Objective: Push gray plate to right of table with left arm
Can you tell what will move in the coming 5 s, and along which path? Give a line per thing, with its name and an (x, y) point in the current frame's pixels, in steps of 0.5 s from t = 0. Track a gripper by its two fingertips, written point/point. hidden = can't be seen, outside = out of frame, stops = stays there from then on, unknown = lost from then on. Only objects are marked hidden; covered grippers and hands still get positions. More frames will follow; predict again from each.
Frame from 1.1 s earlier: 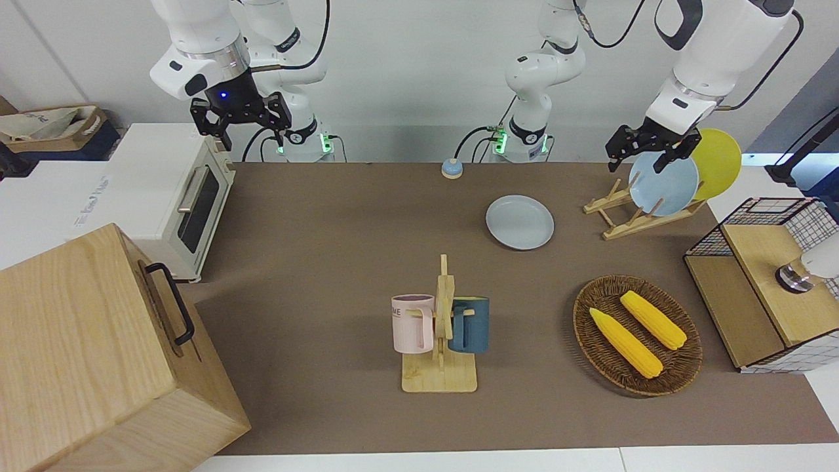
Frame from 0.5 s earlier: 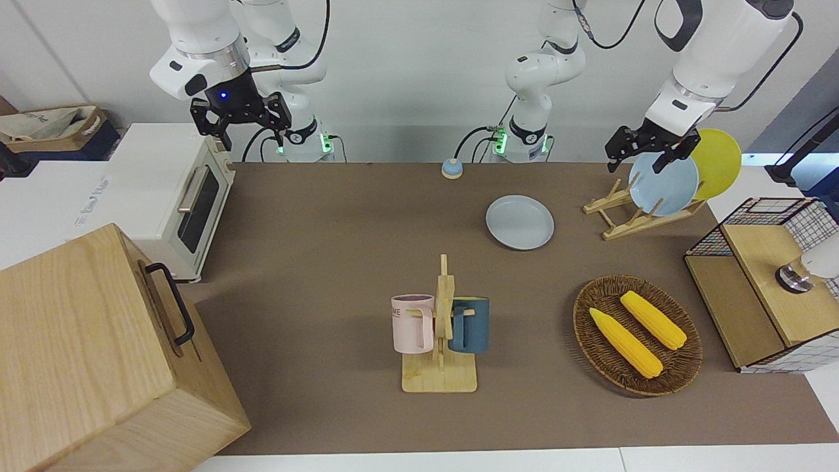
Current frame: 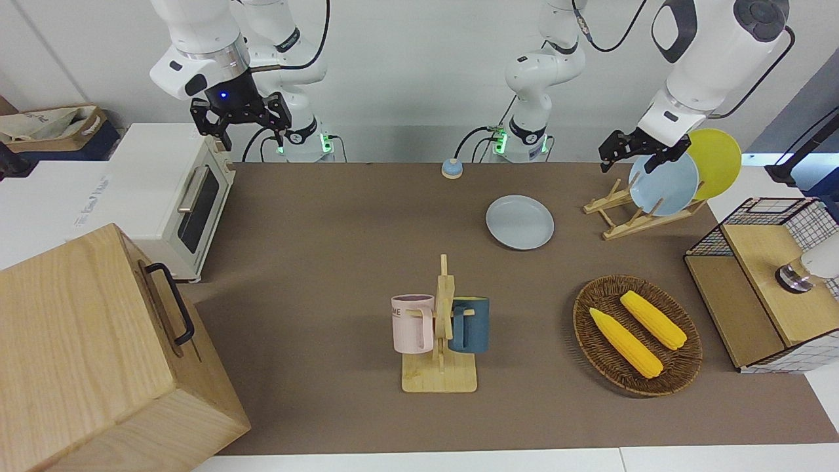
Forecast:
gray plate: (520, 222) (520, 222) (520, 222) (520, 222) (520, 222) (520, 222) (520, 222) (515, 223) (507, 225) (488, 229) (441, 232)
robot's left gripper: (604, 169)/(644, 169) (586, 189)/(622, 189) (569, 201)/(602, 200) (551, 212)/(582, 212) (542, 216)/(572, 216) (539, 219)/(569, 220) (540, 222)/(565, 222) (550, 224)/(551, 224) (547, 225)/(549, 225) (518, 229)/(519, 229) (470, 233)/(471, 233)

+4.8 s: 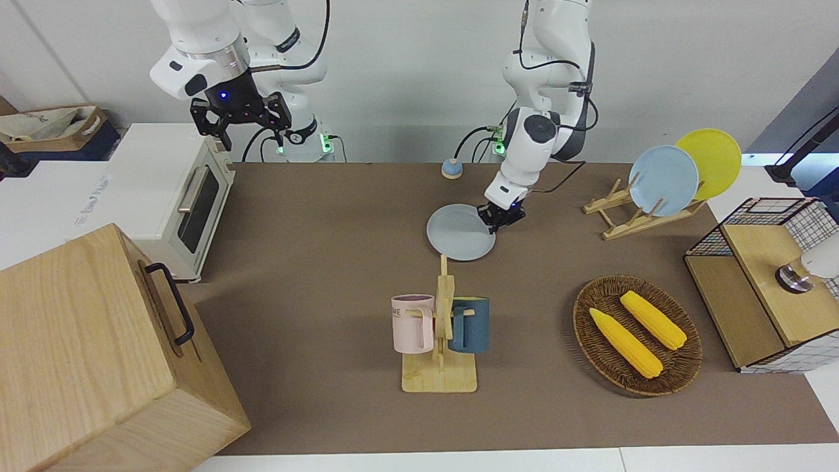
gray plate: (461, 232) (410, 231) (374, 233) (360, 233) stops
robot's left gripper: (490, 232)/(491, 232) (441, 231)/(442, 231) (402, 233)/(403, 233) (391, 234)/(393, 234) (381, 236)/(401, 237) (395, 238)/(427, 239) (467, 213)/(501, 214) (537, 191)/(574, 192) (580, 180)/(617, 182) (593, 178)/(631, 179) (610, 175)/(650, 175)

